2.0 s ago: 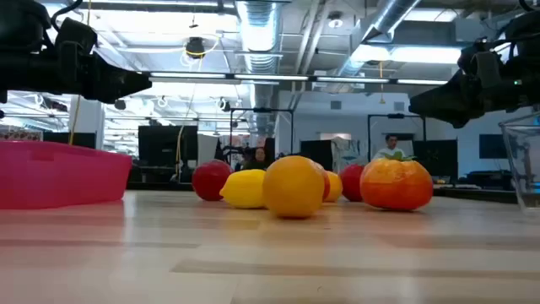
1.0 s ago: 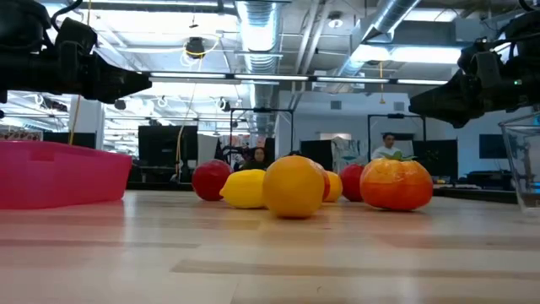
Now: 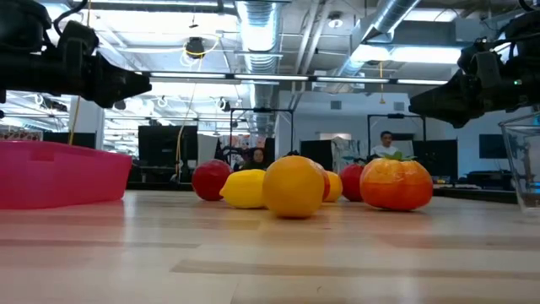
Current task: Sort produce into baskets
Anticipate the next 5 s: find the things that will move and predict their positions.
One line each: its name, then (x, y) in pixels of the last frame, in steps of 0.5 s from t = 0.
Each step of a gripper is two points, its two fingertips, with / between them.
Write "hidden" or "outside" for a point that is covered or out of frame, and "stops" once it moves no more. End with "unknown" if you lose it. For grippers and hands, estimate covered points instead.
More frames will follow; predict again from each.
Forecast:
dark red apple: (213, 180) (213, 180) (213, 180) (213, 180) (213, 180) (213, 180) (213, 180) (211, 175) (192, 150) (146, 106) (93, 106)
robot's left gripper: (150, 89)/(148, 83) (146, 98)/(151, 88) (148, 87)/(151, 71) (180, 76)/(185, 63) (222, 108)/(219, 102) (225, 145)/(217, 144) (217, 180)/(209, 183) (214, 188)/(207, 192) (205, 152)/(195, 150) (137, 113)/(121, 105) (89, 113)/(72, 110)

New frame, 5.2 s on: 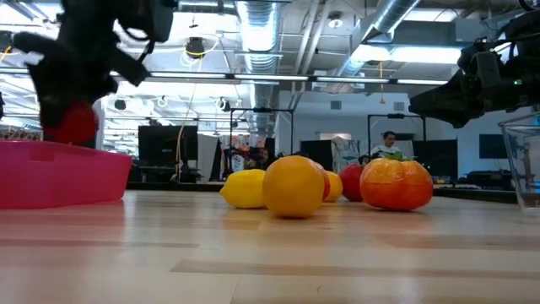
dark red apple: (70, 117) (47, 148) hidden hidden hidden hidden hidden hidden hidden hidden hidden
yellow-orange mango: (325, 186) (325, 186) (325, 186) (325, 186) (325, 186) (325, 186) (325, 186) (325, 186) (326, 186) (328, 186) (337, 176)
round crimson fruit: (357, 182) (357, 182) (357, 182) (357, 182) (357, 182) (357, 182) (357, 182) (357, 182) (357, 182) (362, 182) (373, 182)
robot's left gripper: (71, 132)/(53, 131) (44, 152)/(23, 154) (47, 152)/(21, 155) (48, 152)/(17, 156) (60, 146)/(36, 147) (120, 115)/(113, 105) (140, 106)/(138, 94) stops
robot's right gripper: (410, 105)/(409, 112) (410, 104)/(409, 111) (410, 102)/(408, 112) (410, 98)/(408, 114) (411, 66)/(408, 93) (382, 41)/(384, 69) (318, 75)/(328, 96) (295, 139)/(313, 144) (306, 173)/(328, 168) (314, 186)/(336, 180) (319, 189)/(335, 184)

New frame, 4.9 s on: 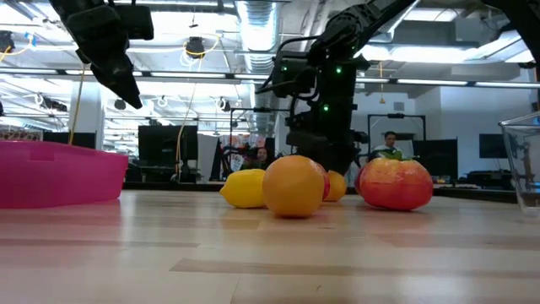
yellow-orange mango: (328, 186) (374, 137) (419, 89) (464, 49) hidden hidden hidden hidden hidden hidden hidden
robot's left gripper: (140, 107)/(138, 97) (140, 107)/(137, 97) (140, 107)/(137, 97) (141, 107)/(137, 97) (141, 107)/(137, 97) (141, 107)/(137, 97) (141, 107)/(137, 97) (162, 96)/(158, 81) (205, 108)/(196, 92) (231, 148)/(220, 143) (247, 176)/(240, 179)
robot's right gripper: (318, 189)/(335, 184) (332, 168)/(344, 163) (370, 96)/(376, 99) (501, 41)/(485, 56) outside outside outside outside outside (500, 44)/(457, 83) (384, 4)/(369, 61)

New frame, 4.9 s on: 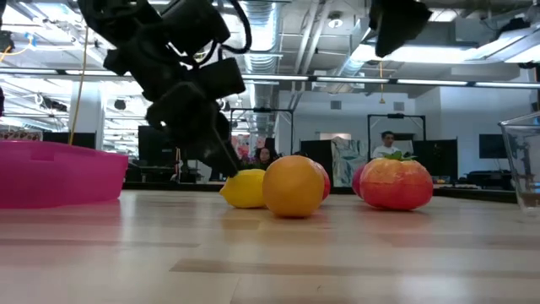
yellow lemon: (248, 188) (248, 188) (248, 188) (249, 187) (256, 128) (253, 40) (255, 7) (255, 5) (253, 15) (238, 161) (220, 186)
robot's left gripper: (246, 174)/(238, 177) (250, 184)/(244, 189) (254, 185)/(249, 191) (253, 186)/(250, 189) (257, 130)/(254, 121) (254, 41)/(249, 18) (257, 22)/outside (259, 12)/outside (259, 13)/outside (259, 27)/outside (234, 90)/(227, 78)
robot's right gripper: (399, 1)/(378, 60) (346, 25)/(345, 71) (330, 35)/(332, 74) (323, 43)/(328, 78) (318, 40)/(306, 61) (277, 4)/outside (265, 2)/outside (264, 1)/outside (264, 1)/outside (266, 1)/outside (279, 34)/(281, 39)

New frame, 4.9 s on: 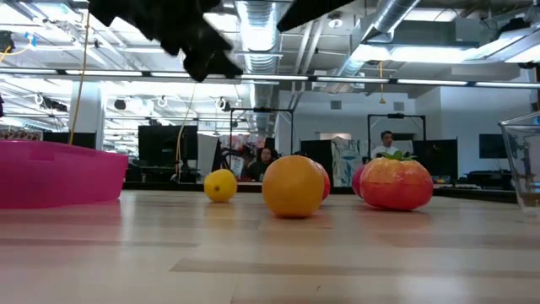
yellow lemon: (220, 186) (221, 186) (223, 186) (225, 186) (239, 175) (267, 134) (280, 109) (294, 84) (300, 73) (299, 73) (348, 51)
robot's left gripper: (242, 74)/(233, 54) (218, 120)/(215, 121) (226, 169)/(213, 182) (229, 189)/(217, 202) (240, 179)/(235, 187) (268, 141)/(261, 147) (286, 111)/(282, 117) (302, 83)/(300, 86) (302, 81)/(300, 85) (305, 78)/(303, 81) (266, 76)/(258, 74)
robot's right gripper: (283, 31)/(280, 33) (274, 48)/(280, 52) (273, 44)/(278, 51) (274, 44)/(278, 51) (273, 44)/(279, 52) (326, 12)/(332, 30) (338, 62)/(349, 87) (300, 57)/(313, 90) (292, 61)/(305, 93) (293, 63)/(303, 89) (336, 40)/(343, 67)

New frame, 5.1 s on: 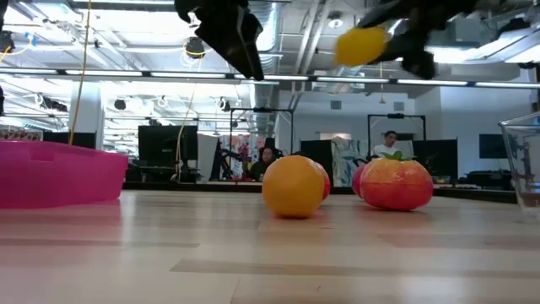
yellow lemon: (360, 46) (518, 62) hidden hidden hidden hidden hidden hidden hidden hidden hidden
robot's left gripper: (261, 79)/(252, 77) (260, 81)/(251, 79) (260, 81)/(251, 79) (261, 80)/(249, 75) (264, 79)/(253, 73) (264, 79)/(253, 72) (275, 76)/(269, 67) (274, 77)/(268, 70) (280, 114)/(268, 111) (290, 157)/(281, 169) (293, 160)/(297, 163)
robot's right gripper: (359, 30)/(364, 60) (529, 40)/(532, 73) outside outside outside outside outside outside outside outside outside

